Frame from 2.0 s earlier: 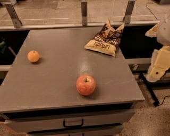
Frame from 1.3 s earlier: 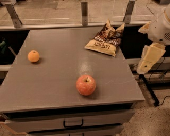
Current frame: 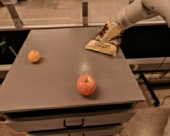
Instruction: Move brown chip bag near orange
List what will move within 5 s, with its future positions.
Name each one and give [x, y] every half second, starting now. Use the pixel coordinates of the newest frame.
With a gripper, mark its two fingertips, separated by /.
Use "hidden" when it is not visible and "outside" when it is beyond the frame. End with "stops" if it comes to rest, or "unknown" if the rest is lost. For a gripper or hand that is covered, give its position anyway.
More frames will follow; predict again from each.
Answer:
robot gripper: [103, 41]/[113, 23] [100, 42]/[110, 26] [99, 43]/[108, 30] [98, 41]/[103, 34] [99, 40]/[102, 35] [99, 40]/[102, 35] [99, 40]/[102, 35] [99, 40]/[102, 35] [98, 40]/[103, 34] [98, 41]/[104, 31] [96, 43]/[105, 27]

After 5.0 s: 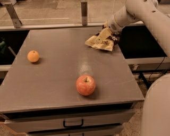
brown chip bag: [105, 38] [105, 38] [105, 38] [104, 36] [101, 35] [98, 31] [94, 27] [86, 32] [77, 35] [67, 38] [61, 41]
robot gripper: [96, 43]/[105, 27] [97, 43]/[107, 28] [99, 42]/[108, 29] [99, 39]/[104, 30] [97, 35]/[100, 30] [94, 28]/[96, 23] [91, 20]/[93, 16] [83, 25]/[85, 21] [72, 28]/[74, 24] [62, 31]/[64, 27] [56, 34]/[58, 30]

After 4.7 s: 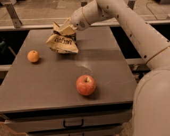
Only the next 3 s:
brown chip bag: [63, 39] [60, 41] [57, 44] [57, 46] stops
robot gripper: [58, 32]/[60, 28] [55, 35]/[57, 30] [52, 37]/[54, 33] [52, 41]/[54, 32] [58, 41]/[62, 21] [71, 33]/[77, 8] [92, 14]/[99, 0]

